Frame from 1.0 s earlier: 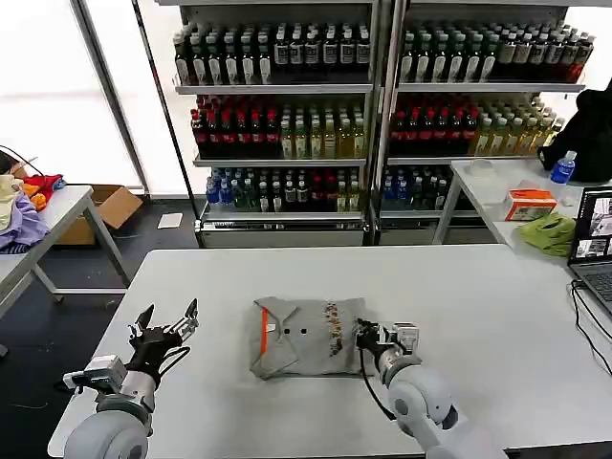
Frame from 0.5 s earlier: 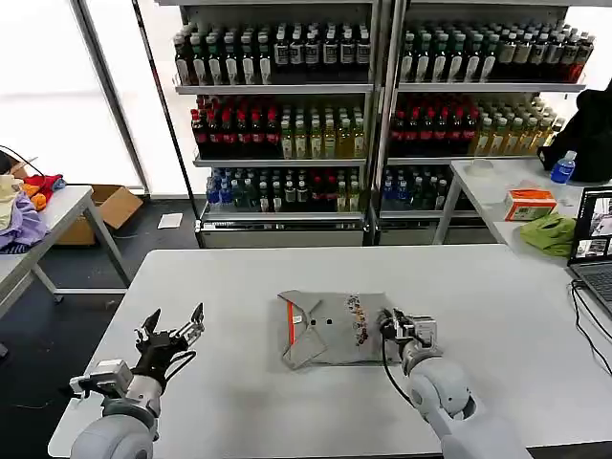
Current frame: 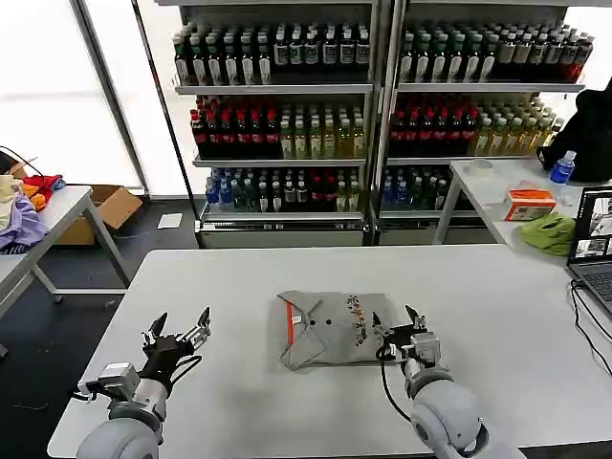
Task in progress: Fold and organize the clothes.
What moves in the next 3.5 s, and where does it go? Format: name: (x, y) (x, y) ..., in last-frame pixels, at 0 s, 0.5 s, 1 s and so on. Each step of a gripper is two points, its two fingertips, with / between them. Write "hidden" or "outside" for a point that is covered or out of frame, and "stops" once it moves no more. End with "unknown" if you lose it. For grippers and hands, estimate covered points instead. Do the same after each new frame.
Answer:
robot's left gripper: (171, 311)/(206, 306) (170, 315)/(205, 310) (170, 316)/(205, 311) (170, 315)/(205, 309) (152, 301)/(189, 295) (145, 298)/(183, 293) (145, 298)/(183, 294) (151, 299)/(189, 296)
robot's right gripper: (378, 307)/(410, 301) (363, 331)/(394, 322) (361, 346)/(393, 338) (363, 349)/(395, 343) (414, 301)/(449, 297) (466, 295)/(505, 295) (476, 285)/(517, 283) (478, 286)/(519, 282)

